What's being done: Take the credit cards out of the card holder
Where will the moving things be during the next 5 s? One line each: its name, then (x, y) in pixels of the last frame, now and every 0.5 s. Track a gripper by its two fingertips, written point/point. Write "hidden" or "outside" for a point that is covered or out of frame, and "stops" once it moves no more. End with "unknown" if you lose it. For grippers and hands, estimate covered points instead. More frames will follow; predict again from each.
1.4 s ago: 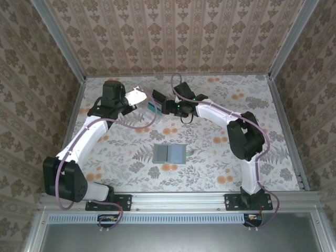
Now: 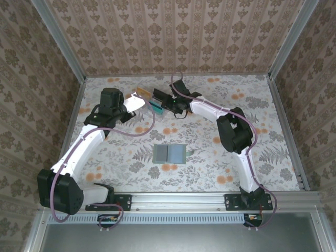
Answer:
clear acrylic card stand: (150, 102) (150, 102) (151, 102) (151, 102) (151, 102) (151, 102) (150, 107) (149, 110) stops
robot's left gripper: (131, 104)/(131, 104) (133, 104)/(133, 104) (134, 107)/(134, 107) (130, 106)/(130, 106) (129, 107)/(129, 107) (129, 110)/(129, 110) (128, 110)/(129, 110) (132, 116)/(132, 116) (137, 118)/(137, 118) (139, 113)/(139, 113) (142, 108)/(142, 108)
robot's right gripper: (164, 106)/(169, 108) (167, 108)/(171, 109) (174, 114)/(180, 116) (161, 117)/(169, 121) (161, 117)/(169, 121) (160, 115)/(165, 118) (163, 118)/(166, 119) (167, 122)/(173, 123) (169, 114)/(180, 116) (186, 111)/(202, 115) (189, 113)/(205, 117)

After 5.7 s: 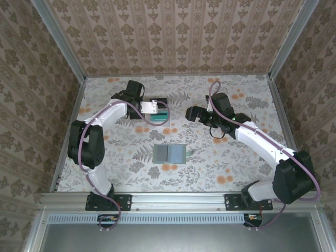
robot's left gripper: (141, 111)/(141, 111) (140, 105)/(140, 107) (140, 102)/(141, 105) (131, 92)/(147, 106) (130, 122)/(144, 123) (148, 148)/(155, 146) (155, 153)/(161, 152) (158, 153)/(165, 152) (160, 152)/(170, 149) (159, 152)/(172, 149) (157, 150)/(170, 147)
robot's right gripper: (188, 114)/(204, 118) (188, 115)/(203, 119) (188, 116)/(204, 122) (183, 127)/(199, 129) (178, 142)/(190, 142) (181, 152)/(185, 152) (182, 154)/(186, 154) (182, 154)/(185, 154) (181, 154)/(186, 154) (179, 153)/(187, 153) (184, 154)/(188, 153)

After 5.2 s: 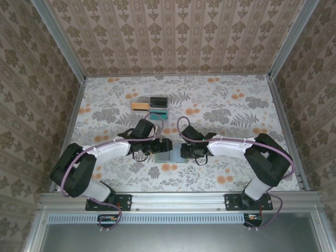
robot's left gripper: (158, 150)/(171, 148) (158, 152)/(171, 149) (162, 150)/(176, 147) (162, 151)/(176, 148) (157, 147)/(163, 146) (158, 152)/(158, 152) stops
robot's right gripper: (184, 154)/(188, 154) (184, 154)/(189, 154) (184, 154)/(189, 154) (186, 151)/(194, 152) (180, 147)/(184, 147) (171, 149)/(173, 150) (171, 151)/(174, 152) (171, 152)/(173, 153) (175, 152)/(175, 152) (174, 151)/(177, 152) (171, 152)/(174, 153)

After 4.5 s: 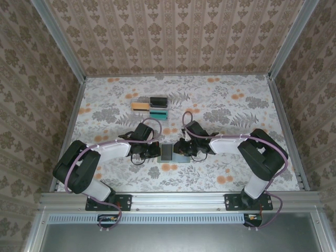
black credit card: (166, 152) (166, 152) (167, 152) (170, 152) (171, 152) (177, 152) (179, 148) (175, 140) (171, 133) (169, 132) (162, 126)
robot's left gripper: (159, 154)/(160, 154) (160, 154)/(160, 154) (160, 154)/(160, 154) (160, 154)/(160, 154) (160, 154)/(160, 154) (160, 154)/(160, 154) (158, 152)/(162, 151) (163, 131)/(167, 129) (166, 133)/(168, 131) (166, 131)/(167, 131) (160, 130)/(160, 130)
robot's right gripper: (174, 151)/(177, 152) (170, 152)/(173, 153) (172, 153)/(172, 153) (176, 152)/(176, 152) (173, 152)/(175, 152) (180, 152)/(180, 152) (185, 149)/(186, 149) (179, 136)/(179, 136) (175, 133)/(176, 133) (174, 131)/(175, 132) (175, 130)/(185, 134)

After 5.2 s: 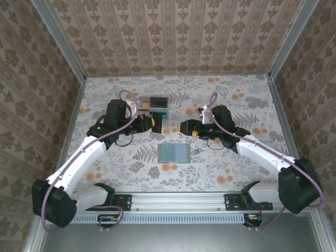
black credit card: (157, 123) hidden hidden hidden hidden hidden hidden hidden (159, 100) stops
robot's left gripper: (154, 123)/(154, 123) (142, 111)/(142, 111) (149, 105)/(149, 105) (154, 101)/(154, 101) (160, 103)/(160, 103) (159, 102)/(159, 102) (157, 102)/(157, 102) (156, 100)/(156, 104) (156, 94)/(156, 97) stops
robot's right gripper: (178, 128)/(189, 131) (186, 126)/(198, 128) (192, 122)/(204, 125) (195, 118)/(206, 122) stops

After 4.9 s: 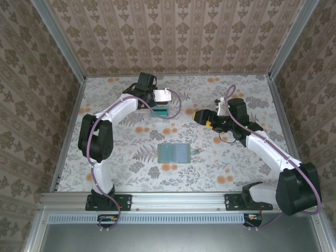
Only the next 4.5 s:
robot's left gripper: (156, 94)/(156, 99) (146, 77)/(157, 93) (117, 99)/(136, 101) (138, 138)/(145, 136) (156, 151)/(162, 149) (159, 153)/(165, 151) (163, 153)/(169, 150) (167, 152)/(176, 149) (176, 149)/(185, 147) (174, 147)/(179, 146)
robot's right gripper: (193, 117)/(204, 122) (189, 126)/(201, 129) (181, 143)/(187, 142) (187, 153)/(190, 152) (187, 154)/(190, 154) (187, 154)/(190, 154) (187, 154)/(190, 154) (187, 154)/(190, 154) (190, 152)/(195, 152) (191, 149)/(194, 149)

